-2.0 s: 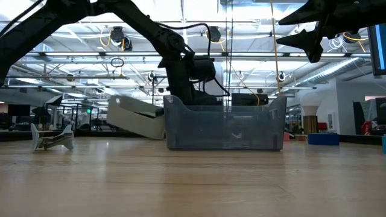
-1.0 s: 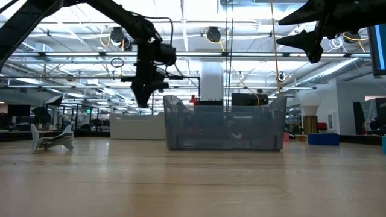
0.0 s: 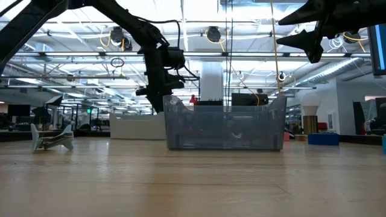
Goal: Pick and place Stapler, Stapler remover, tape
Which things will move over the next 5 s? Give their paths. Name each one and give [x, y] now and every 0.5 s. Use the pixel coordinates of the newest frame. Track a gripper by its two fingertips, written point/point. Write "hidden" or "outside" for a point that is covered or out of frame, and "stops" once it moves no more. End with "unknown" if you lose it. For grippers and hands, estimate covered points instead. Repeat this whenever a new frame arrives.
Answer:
white plastic bin: [143, 126] [143, 126] [143, 126] [143, 126] [143, 126] [143, 126] [134, 125] [127, 123] [130, 124] stops
robot's left gripper: [162, 115]/[164, 115] [161, 114]/[167, 114] [142, 106]/[149, 108] [118, 106]/[123, 108] [118, 113]/[123, 114] [108, 126]/[114, 128] [106, 127]/[107, 127] [89, 119]/[90, 119] [93, 118]/[96, 119] [82, 109]/[94, 116] [105, 99]/[119, 102]

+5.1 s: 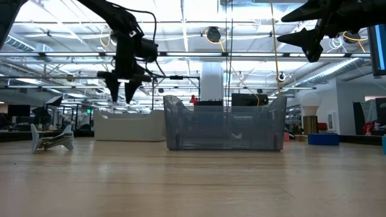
robot's left gripper: [114, 102]/[125, 104] [111, 114]/[120, 117] [114, 121]/[115, 122] [98, 117]/[99, 117] [89, 112]/[91, 113] [82, 108]/[90, 112] [90, 91]/[102, 94] [180, 43]/[186, 36] [201, 36]/[207, 30] [207, 42]/[212, 37] [197, 55]/[201, 48]
robot's right gripper: [281, 21]/[278, 39] [281, 21]/[278, 39] [281, 21]/[278, 39] [281, 21]/[278, 39] [281, 21]/[278, 39] [281, 21]/[278, 38] [281, 21]/[278, 38] [281, 22]/[278, 39] [281, 17]/[277, 34] [277, 4]/[273, 21] [285, 49]/[286, 57]

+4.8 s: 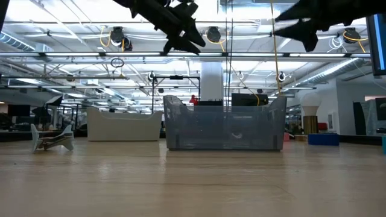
blue tape roll: [323, 139] [323, 139] [323, 139] [323, 139] [324, 139] [323, 133] [293, 87] [245, 18] [234, 15] [230, 16] [230, 14]
robot's left gripper: [201, 51]/[206, 45] [191, 58]/[196, 52] [189, 60]/[194, 55] [190, 59]/[195, 54] [190, 59]/[195, 54] [191, 59]/[195, 53] [198, 52]/[203, 45] [224, 7]/outside [225, 11]/outside [233, 12]/outside [233, 6]/outside
robot's right gripper: [275, 22]/[274, 34] [315, 85]/[315, 89] [318, 104]/[321, 105] [316, 113]/[321, 115] [323, 135]/[328, 132] [328, 135]/[329, 135] [281, 76]/[282, 78] [244, 8]/[243, 10] [235, 3]/[235, 5] [230, 9]/[230, 11] [230, 7]/[230, 10]

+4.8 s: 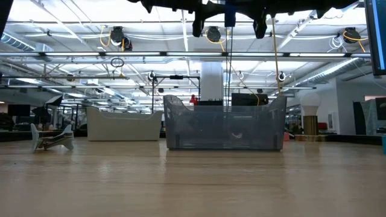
blue tape roll: [230, 14] [231, 14] [219, 25] [172, 35] [44, 14] hidden hidden hidden hidden hidden hidden
robot's left gripper: [233, 5]/outside [233, 4]/outside [231, 7]/[232, 5] [185, 32]/[185, 30] [49, 10]/[51, 9] outside outside outside outside [40, 32]/[51, 19] [95, 24]/[101, 14]
robot's right gripper: [230, 7]/[230, 9] [231, 4]/[230, 11] outside/[238, 5] outside outside outside outside outside outside [262, 69]/[263, 75] [259, 100]/[263, 102]

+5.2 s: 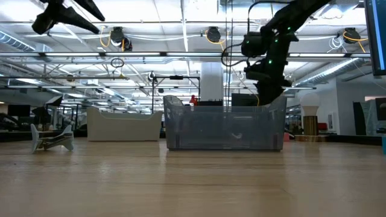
red tape roll: [280, 137] [280, 137] [279, 137] [279, 137] [279, 137] [276, 131] [257, 91] [231, 21] hidden [210, 1] [199, 4]
robot's left gripper: [100, 30]/[106, 21] [105, 40]/[111, 33] [106, 43]/[112, 38] [106, 45]/[113, 40] [106, 45]/[113, 40] [106, 46]/[113, 40] [123, 29]/[129, 21] [164, 14]/[168, 5] [187, 7]/outside [193, 4]/outside [193, 16]/[197, 7]
robot's right gripper: [263, 106]/[267, 106] [275, 125]/[280, 125] [273, 130]/[278, 130] [271, 127]/[276, 127] [269, 128]/[274, 127] [276, 139]/[280, 139] [249, 89]/[250, 90] outside/[226, 0] outside outside outside

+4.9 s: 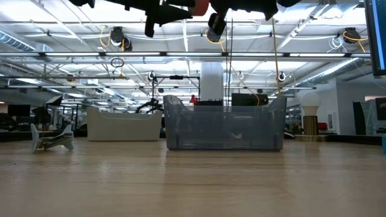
red tape roll: [199, 4] [199, 4] [198, 12] [146, 19] hidden hidden hidden hidden hidden hidden hidden
robot's left gripper: [194, 11]/[197, 2] [195, 18]/[198, 8] [196, 23]/[196, 22] [156, 46]/[156, 44] outside outside outside outside outside outside outside
robot's right gripper: outside outside outside [222, 5]/[217, 24] [222, 10]/[217, 28] stops

